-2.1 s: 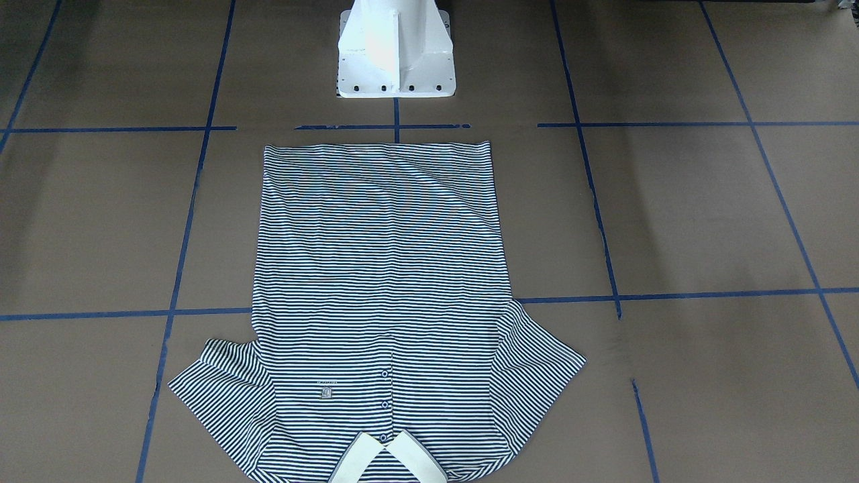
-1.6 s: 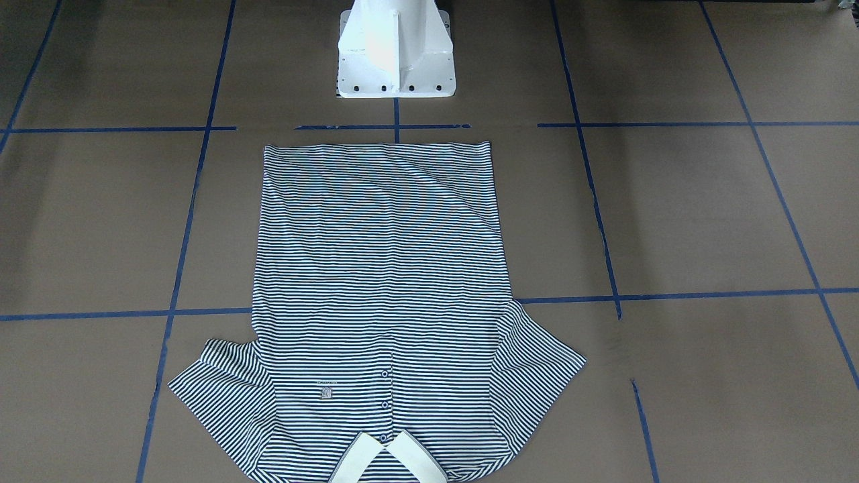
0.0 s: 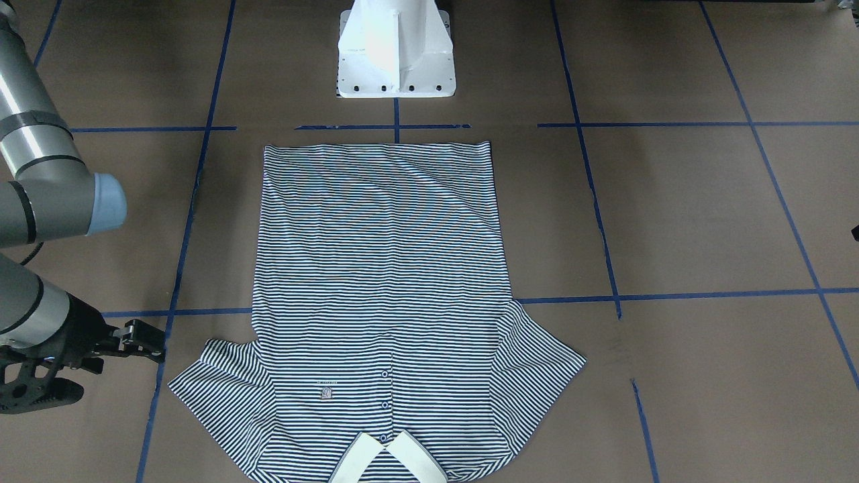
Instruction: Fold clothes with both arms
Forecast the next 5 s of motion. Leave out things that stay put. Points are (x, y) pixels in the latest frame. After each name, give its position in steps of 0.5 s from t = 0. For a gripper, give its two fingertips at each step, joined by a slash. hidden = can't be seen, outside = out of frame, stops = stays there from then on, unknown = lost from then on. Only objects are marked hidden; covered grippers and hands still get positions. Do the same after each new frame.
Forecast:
robot's left gripper: outside/(857, 239) outside/(857, 241) outside/(858, 243) outside/(858, 244) outside/(858, 246) outside/(858, 247) outside outside outside/(849, 255) (794, 309)/(735, 299) (658, 326)/(606, 329)
robot's right gripper: (161, 357)/(104, 367) (191, 371)/(135, 382) (203, 372)/(149, 382) (205, 377)/(159, 385) (187, 382)/(181, 383) (201, 380)/(198, 381) (251, 369)/(249, 369) (306, 387)/(304, 388) (329, 389)/(295, 399) (321, 356)/(262, 366) (243, 314)/(178, 323)

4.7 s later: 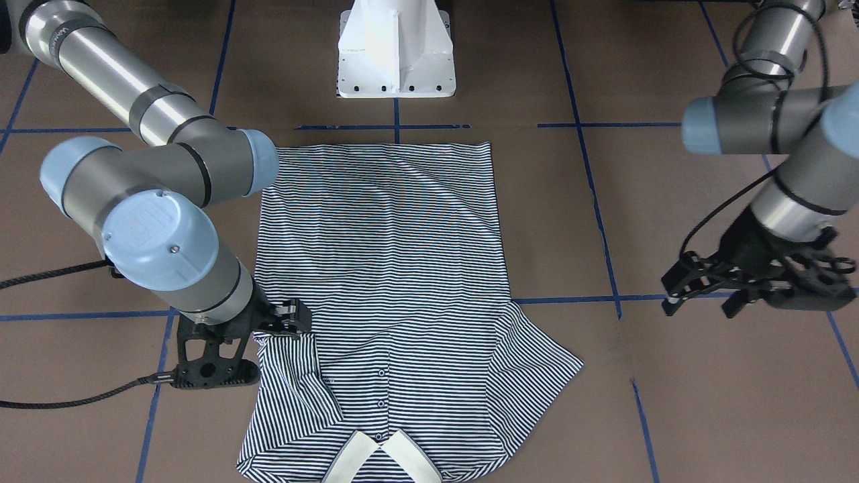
robot's left gripper: (724, 315)/(668, 312) (639, 342)/(588, 347) (604, 354)/(556, 360) (594, 360)/(548, 366) (589, 363)/(550, 368) (564, 369)/(562, 369) (517, 362)/(516, 363) (454, 371)/(453, 372) (433, 373)/(432, 373) (430, 379)/(427, 380) (431, 368)/(389, 368)
robot's right gripper: (294, 333)/(233, 338) (216, 304)/(151, 316) (200, 295)/(137, 308) stops

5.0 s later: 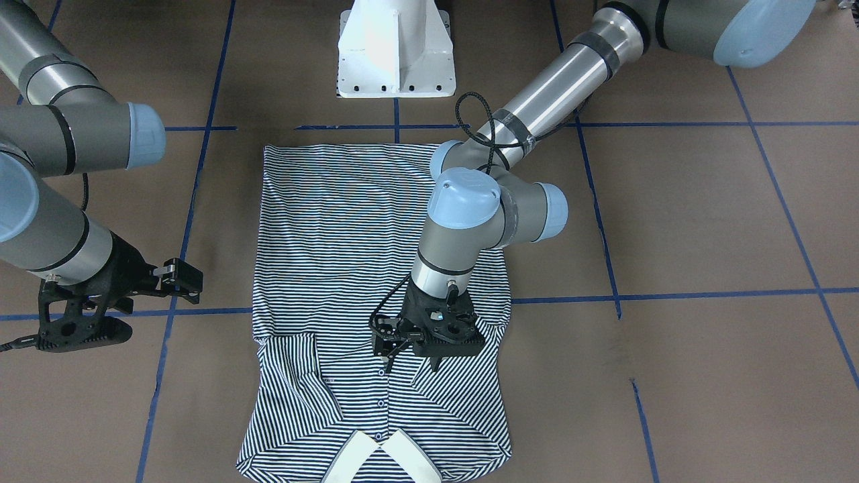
robot's left gripper: (430, 368)/(389, 369) (479, 309)/(429, 305) (525, 237)/(476, 228) (527, 221)/(477, 211) (526, 221)/(476, 212) (526, 223)/(476, 213) (526, 222)/(476, 212) (526, 223)/(476, 214) (499, 183)/(455, 185) (491, 146)/(454, 157) (496, 143)/(463, 156)
robot's right gripper: (196, 298)/(135, 307) (223, 261)/(170, 265) (268, 191)/(223, 190) (290, 163)/(247, 162) (290, 161)/(249, 160) (290, 156)/(256, 156) (284, 154)/(267, 153) (274, 149)/(273, 149) stops

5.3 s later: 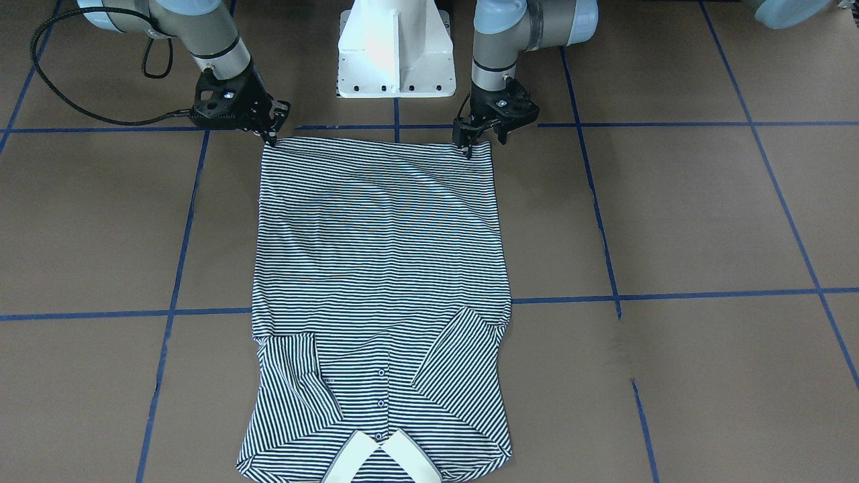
striped polo shirt: (378, 318) (378, 317) (378, 316) (380, 309) (389, 264) (397, 230) (402, 229) (404, 253) (407, 276) (409, 283) (409, 284)
robot's left gripper: (499, 145)/(467, 158) (495, 149)/(473, 158) (481, 152)/(480, 152) (488, 136)/(487, 136) (484, 80)/(483, 80) (476, 32)/(475, 32) (492, 55)/(491, 55) (514, 128)/(513, 128) (536, 205)/(535, 205) (554, 274)/(553, 274) (560, 296)/(558, 296)
robot's right gripper: (273, 143)/(272, 143) (272, 144)/(271, 144) (271, 144)/(270, 144) (266, 138)/(265, 138) (269, 101)/(268, 101) (285, 57)/(284, 58) (284, 106)/(283, 106) (277, 192)/(276, 192) (285, 272)/(284, 273) (286, 321)/(285, 321) (283, 340)/(281, 341)

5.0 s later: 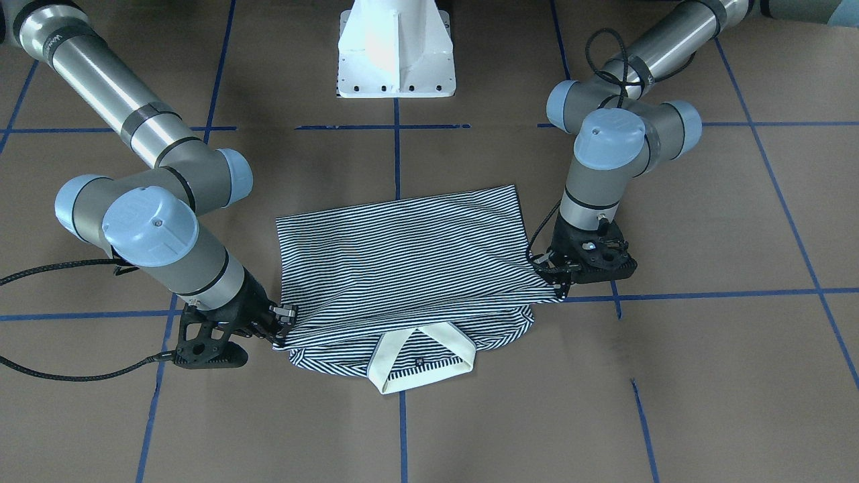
striped polo shirt: (409, 284) (409, 284) (409, 284) (408, 284) (408, 284) (408, 284) (408, 284) (408, 284) (400, 277) (374, 253) (348, 229)
robot's left gripper: (560, 296)/(559, 296) (553, 300)/(552, 300) (547, 301)/(545, 301) (560, 298)/(527, 301) (571, 291)/(521, 295) (568, 281)/(517, 285) (564, 277)/(512, 280) (564, 276)/(512, 280) (565, 276)/(514, 279) (563, 275)/(511, 278) (559, 273)/(507, 276)
robot's right gripper: (283, 340)/(281, 340) (287, 345)/(286, 345) (292, 345)/(288, 345) (306, 344)/(271, 346) (308, 292)/(259, 290) (311, 238)/(265, 235) (314, 230)/(269, 228) (309, 230)/(268, 228) (291, 231)/(286, 231) (284, 224)/(284, 224) (266, 176)/(265, 176)

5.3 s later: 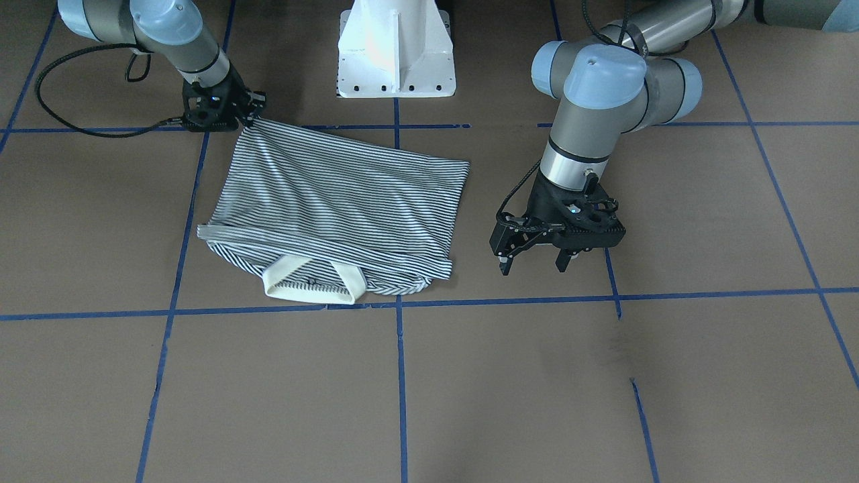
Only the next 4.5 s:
striped polo shirt: (334, 216) (328, 206) (321, 195) (315, 185) (314, 184) (314, 184) (317, 184) (326, 186) (366, 219) (391, 240)
robot's left gripper: (557, 270)/(505, 273) (548, 264)/(497, 266) (494, 210)/(451, 216) (455, 155)/(420, 167) (452, 147)/(418, 161) (447, 151)/(423, 161) (438, 148)/(437, 148) (454, 170)/(453, 170) (488, 252)/(487, 253) (489, 335)/(488, 336)
robot's right gripper: (251, 124)/(250, 124) (255, 70)/(247, 70) (282, 91)/(247, 89) (281, 113)/(237, 115) (284, 113)/(239, 116) (284, 113)/(239, 116) (283, 114)/(238, 116) (280, 115)/(236, 118) (278, 122)/(234, 123) (280, 125)/(236, 126)

